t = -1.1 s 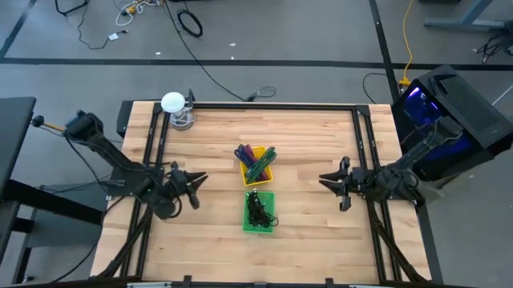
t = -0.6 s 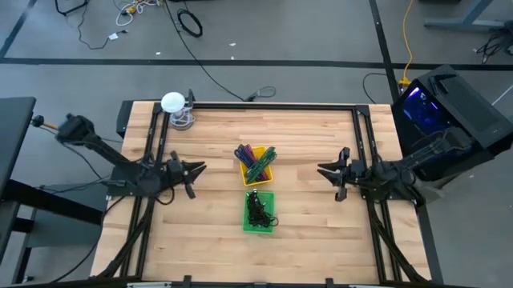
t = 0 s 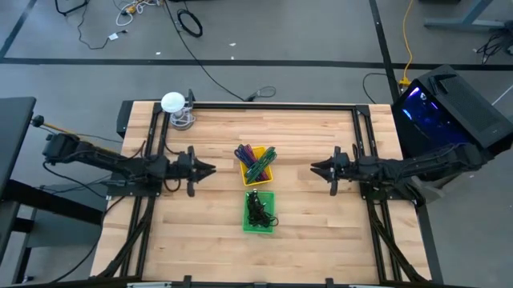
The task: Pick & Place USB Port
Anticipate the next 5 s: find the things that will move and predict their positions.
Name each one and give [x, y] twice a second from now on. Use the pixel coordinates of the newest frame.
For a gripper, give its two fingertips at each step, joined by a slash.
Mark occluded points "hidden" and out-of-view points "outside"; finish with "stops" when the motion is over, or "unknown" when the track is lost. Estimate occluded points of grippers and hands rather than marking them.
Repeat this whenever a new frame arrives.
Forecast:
robot's left gripper: [216, 167]/[216, 170] [216, 167]/[216, 170] [201, 155]/[200, 158] [170, 142]/[168, 145] [172, 139]/[170, 142] [172, 138]/[170, 141] [173, 137]/[171, 140] [173, 135]/[172, 138] [201, 158]/[201, 161] [202, 167]/[201, 170] [201, 163]/[201, 167]
robot's right gripper: [310, 169]/[311, 165] [310, 169]/[311, 165] [319, 161]/[319, 158] [336, 151]/[335, 147] [334, 152]/[333, 149] [327, 162]/[327, 158] [323, 160]/[324, 156] stops

